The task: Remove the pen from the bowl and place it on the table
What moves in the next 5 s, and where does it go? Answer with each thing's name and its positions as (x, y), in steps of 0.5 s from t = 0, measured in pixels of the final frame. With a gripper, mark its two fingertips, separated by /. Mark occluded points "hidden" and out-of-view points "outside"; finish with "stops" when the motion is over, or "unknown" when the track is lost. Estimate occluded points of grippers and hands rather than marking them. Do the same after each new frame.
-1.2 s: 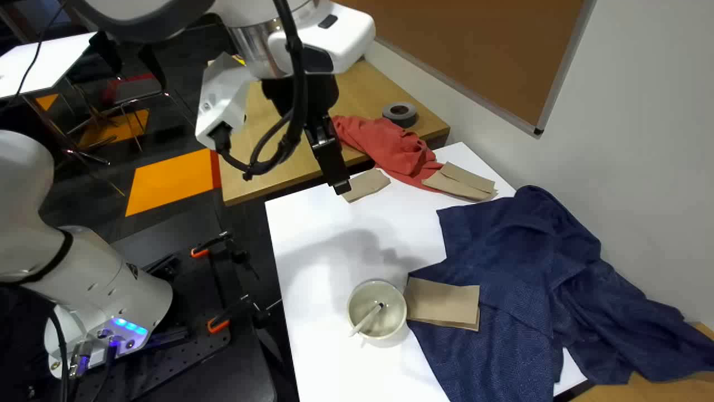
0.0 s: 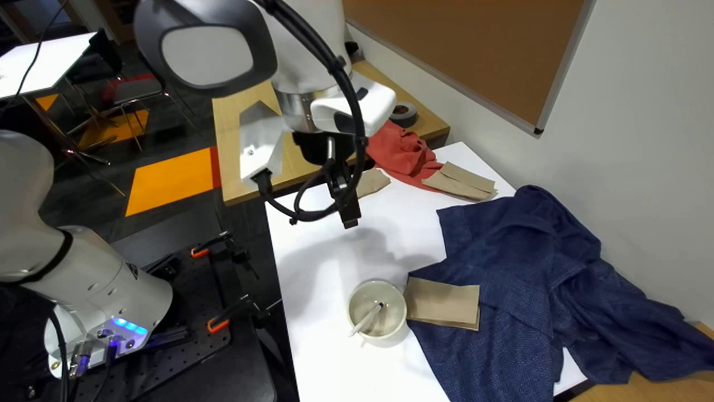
gripper: (352, 223)/(338, 186) (370, 263)/(351, 229) (372, 292)/(350, 258) (372, 293)/(350, 259) (380, 305)/(358, 273) (383, 317)/(365, 289) (377, 322)/(362, 299) (374, 323)/(362, 304) (375, 326)/(364, 308) (373, 321)/(370, 317) (377, 319)/(374, 315)

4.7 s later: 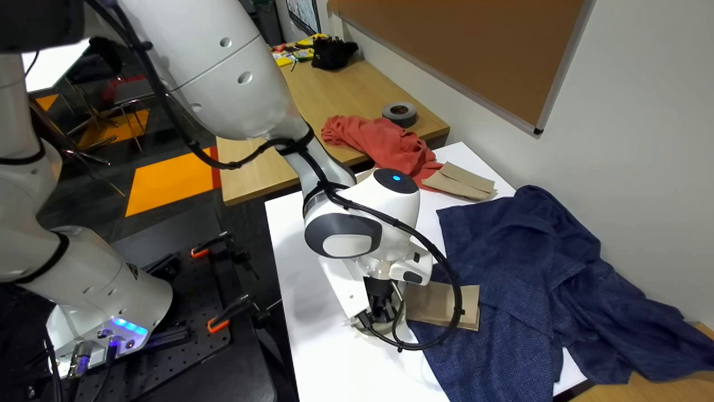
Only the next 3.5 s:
white pen: (364, 317) (356, 307) (353, 281) (349, 254) (346, 231) (351, 235) (355, 238) (355, 240)
gripper: (373, 321)/(370, 317) (374, 311)/(371, 307) (361, 268)/(358, 264) (355, 231)/(352, 229) (353, 228)/(350, 226) (358, 235)/(355, 233) (370, 236)/(354, 228) (368, 232)/(344, 220)

